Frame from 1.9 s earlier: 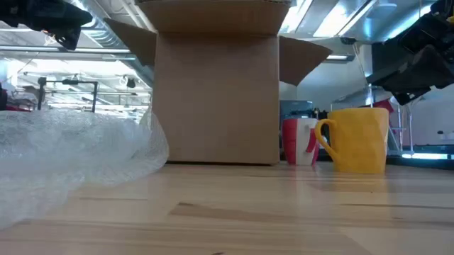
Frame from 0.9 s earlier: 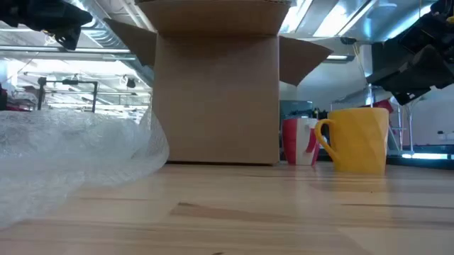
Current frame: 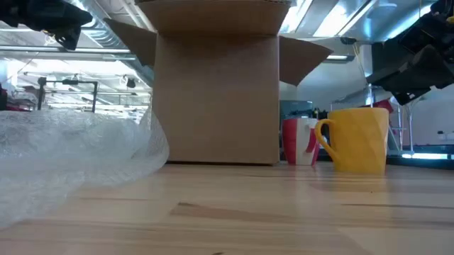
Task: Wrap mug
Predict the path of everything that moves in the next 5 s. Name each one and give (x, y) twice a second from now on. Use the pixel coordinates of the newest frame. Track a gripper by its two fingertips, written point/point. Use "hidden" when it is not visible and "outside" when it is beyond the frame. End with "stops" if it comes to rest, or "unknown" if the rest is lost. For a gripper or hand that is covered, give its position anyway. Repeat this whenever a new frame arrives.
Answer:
left gripper: (91, 18)/(72, 49) (91, 18)/(72, 49) (91, 18)/(72, 49) (91, 18)/(72, 49) (93, 15)/(73, 50) (94, 25)/(81, 56) (95, 45)/(94, 66) (95, 65)/(107, 76) (79, 87)/(90, 85) (72, 101)/(75, 96) (69, 123)/(72, 119)

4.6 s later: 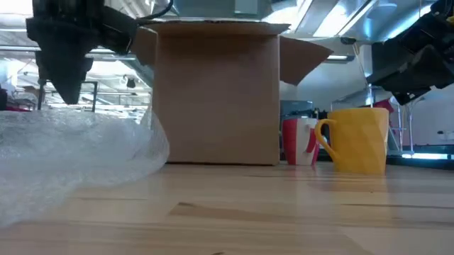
bubble wrap sheet: (71, 157) (71, 157) (73, 164) (74, 167) (77, 169) (106, 164) (176, 162) (229, 175) (225, 188) (223, 191) (223, 191)
left gripper: (72, 103)/(74, 98) (69, 127)/(72, 124) (81, 141)/(83, 138) (85, 144)/(87, 142) (100, 131)/(102, 128) (156, 100)/(156, 98) (213, 82)/(211, 81) (233, 77)/(218, 79) (234, 73)/(223, 84) (171, 107)/(172, 108) (129, 143)/(129, 139)
right gripper: (372, 84)/(402, 104) (372, 84)/(402, 104) (372, 84)/(402, 104) (370, 70)/(399, 98) (367, 58)/(396, 94) (364, 59)/(381, 75) (367, 46)/(371, 42) (374, 31)/(386, 40) (370, 29)/(383, 39) (330, 54)/(362, 65) (271, 111)/(323, 108)

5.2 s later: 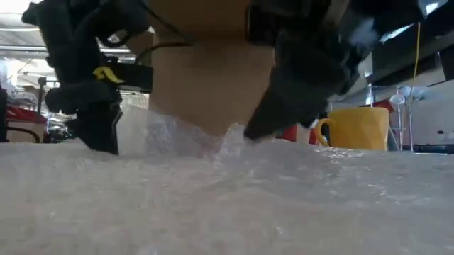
bubble wrap sheet: (223, 191) (227, 149) (225, 164) (224, 180) stops
yellow mug: (355, 140) hidden hidden (355, 140) (355, 140) (354, 140) (353, 140) (353, 140) (353, 140) (357, 140) (351, 106)
left gripper: (116, 157)/(113, 152) outside outside (118, 117)/(114, 140) (141, 70)/(138, 100) (143, 61)/(113, 90) (145, 52)/(87, 81) (151, 57)/(91, 83) (177, 71)/(112, 87) (179, 71)/(114, 88) (168, 42)/(109, 68)
right gripper: (247, 137)/(306, 126) outside outside (336, 58)/(336, 34) (370, 83)/(362, 49) (368, 103)/(363, 83) (366, 122)/(365, 117) (360, 110)/(361, 105) (352, 98)/(355, 94) (363, 123)/(365, 117) (358, 92)/(361, 86)

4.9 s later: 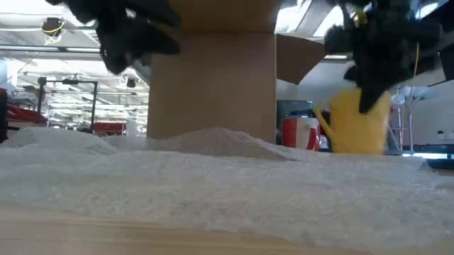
yellow mug: (355, 124) (314, 65) (244, 68) (207, 89) (206, 102) (204, 115) (203, 123) stops
left gripper: (178, 50)/(116, 74) (122, 30)/(71, 57) (60, 35)/(21, 55) (23, 39)/(1, 53) (22, 41)/(3, 55) (21, 43)/(6, 58) (18, 44)/(6, 58) (13, 43)/(2, 53) (10, 44)/(0, 51) (11, 44)/(0, 51) (72, 90)/(60, 54)
right gripper: (362, 112)/(365, 106) (322, 47)/(326, 43) (250, 52)/(256, 47) (204, 67)/(216, 60) (199, 61)/(222, 50) (194, 56)/(229, 40) (191, 52)/(233, 34) outside outside outside (404, 69)/(419, 84)

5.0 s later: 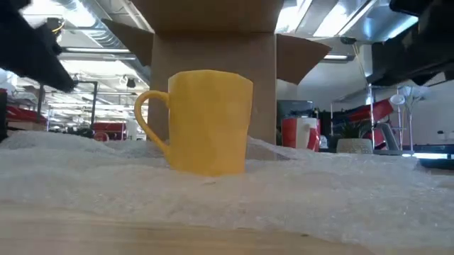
bubble wrap sheet: (223, 183) (223, 183) (223, 184) (222, 186) (216, 195) stops
yellow mug: (203, 123) (203, 123) (203, 123) (197, 122) (167, 117) (155, 115) stops
left gripper: (72, 90)/(60, 54) (78, 133)/(60, 117) (64, 155)/(50, 146) (43, 165)/(33, 165) (13, 130)/(3, 137) (42, 84)/(18, 95) (53, 76)/(23, 94) (50, 77)/(23, 96) (50, 77)/(23, 96) (49, 35)/(7, 54) (48, 35)/(7, 54)
right gripper: (404, 69)/(419, 84) (397, 67)/(419, 90) (399, 72)/(423, 92) (401, 76)/(426, 94) (399, 83)/(420, 95) (388, 116)/(394, 98) (372, 146)/(367, 113) (370, 155)/(355, 147) (366, 153)/(351, 145) (368, 156)/(353, 149) (336, 155)/(328, 141)

